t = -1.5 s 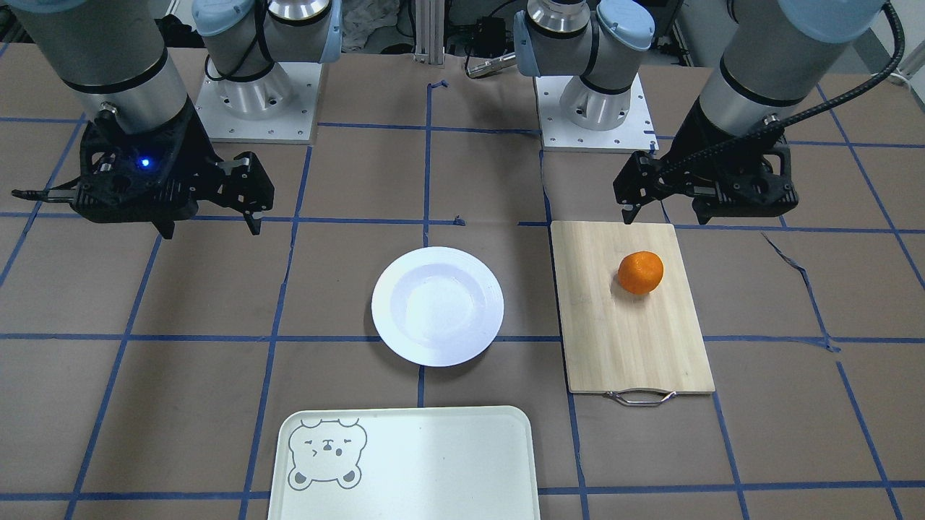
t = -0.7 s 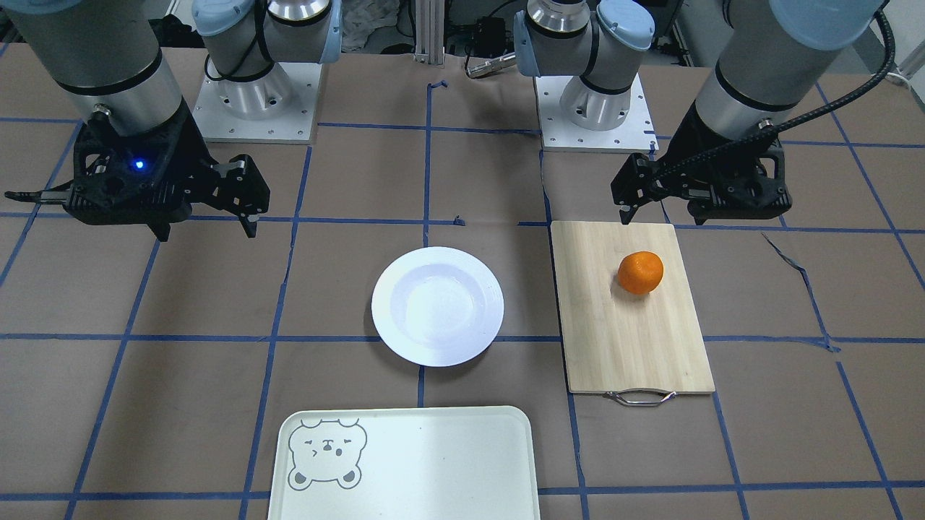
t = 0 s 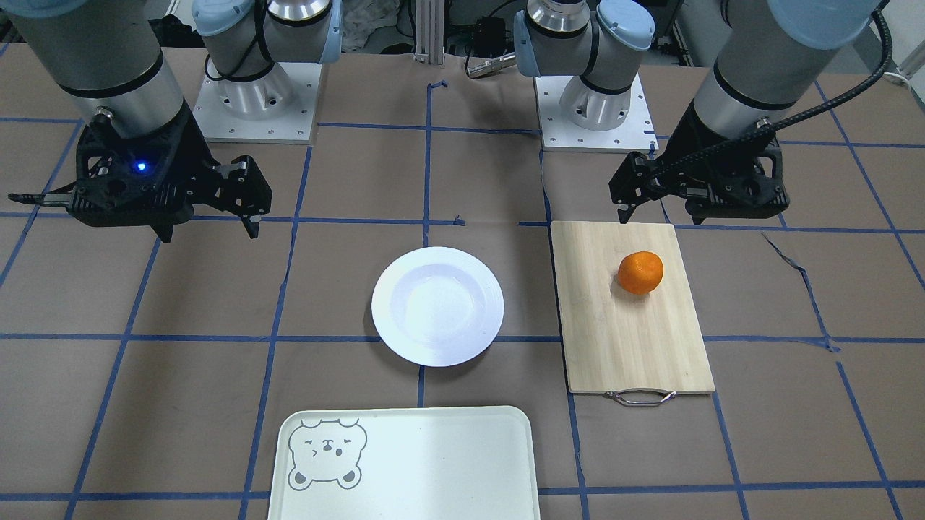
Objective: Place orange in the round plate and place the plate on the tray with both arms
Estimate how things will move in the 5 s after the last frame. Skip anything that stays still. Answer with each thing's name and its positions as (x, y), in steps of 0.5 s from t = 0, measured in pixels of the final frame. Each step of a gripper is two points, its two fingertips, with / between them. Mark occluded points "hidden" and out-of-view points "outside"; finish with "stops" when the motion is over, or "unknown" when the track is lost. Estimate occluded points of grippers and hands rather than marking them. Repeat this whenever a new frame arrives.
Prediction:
orange: (640, 272) (640, 272) (640, 272) (640, 272) (640, 272) (640, 272) (640, 272) (639, 271) (638, 270) (642, 277) (609, 298)
robot's left gripper: (691, 218)/(624, 218) (693, 217)/(626, 218) (696, 224)/(628, 224) (711, 231)/(644, 234) (715, 241)/(655, 249) (698, 257)/(646, 268) (678, 259)/(633, 274) (669, 263)/(626, 279) (659, 267)/(619, 281) (656, 271)/(625, 284) (654, 301)/(626, 321)

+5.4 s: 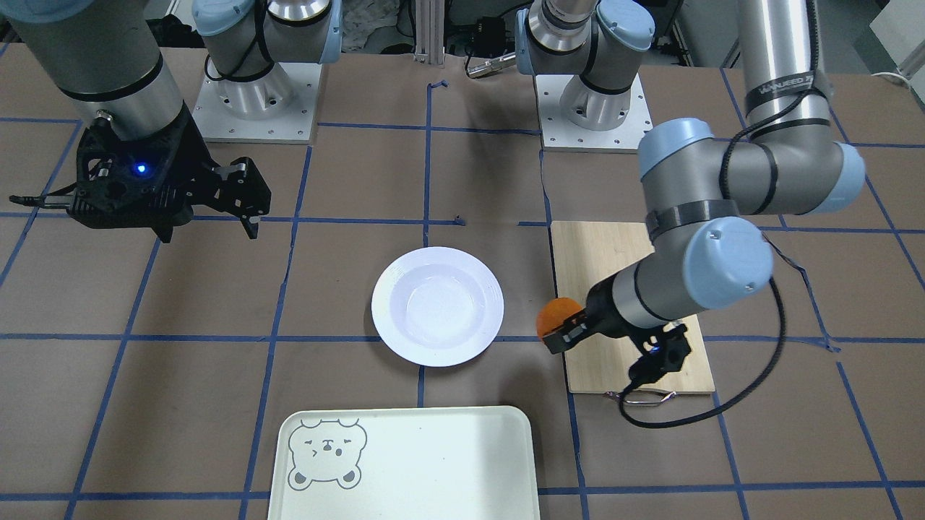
orange: (559, 321) (497, 309) (455, 307) (456, 311) (456, 309) (457, 307) (456, 307) (455, 308) (454, 309) (459, 338) (464, 368)
white round plate: (438, 306) (438, 306) (438, 306) (438, 306) (438, 306) (438, 306) (438, 307) (438, 307) (438, 308) (439, 335) (441, 364)
robot's left gripper: (580, 317)/(550, 339) (496, 305)/(464, 324) (476, 293)/(437, 313) (531, 310)/(482, 334) (690, 320)/(634, 346) (729, 306)/(671, 334) (711, 302)/(644, 309) (711, 265)/(642, 265) (693, 240)/(627, 238) (688, 230)/(622, 227) (693, 228)/(627, 227)
robot's right gripper: (254, 235)/(175, 238) (254, 235)/(176, 238) (256, 236)/(178, 239) (270, 242)/(196, 248) (334, 278)/(277, 284) (388, 296)/(341, 299) (412, 304)/(368, 304) (412, 305)/(374, 304) (403, 307)/(386, 306) (404, 309)/(397, 309) (408, 325)/(406, 325)

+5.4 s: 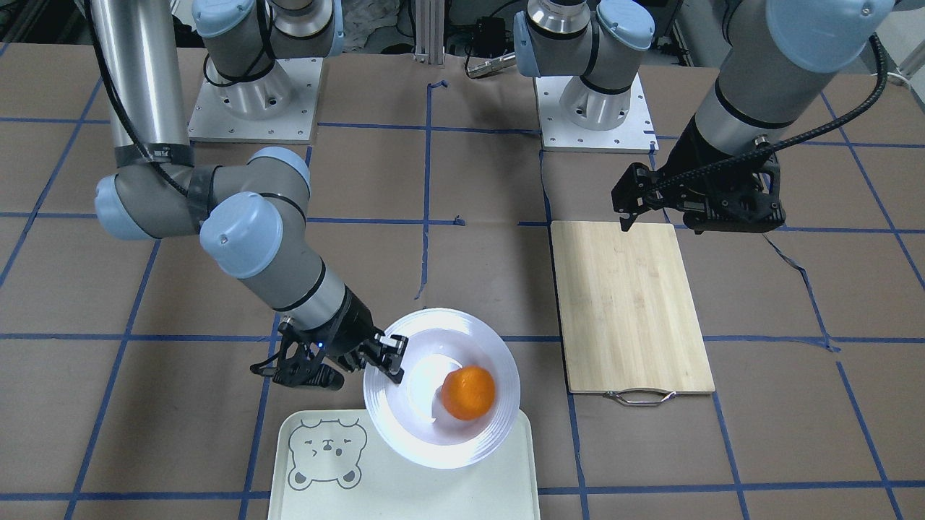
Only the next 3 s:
orange: (468, 393) (455, 465) (451, 475) stops
white round plate: (442, 387) (431, 452) (427, 464) stops
robot's right gripper: (400, 377)/(397, 377) (388, 451)/(385, 450) (385, 458)/(379, 457) (356, 490)/(311, 482) (284, 444)/(212, 447) (248, 273)/(163, 280) (247, 226)/(165, 232)

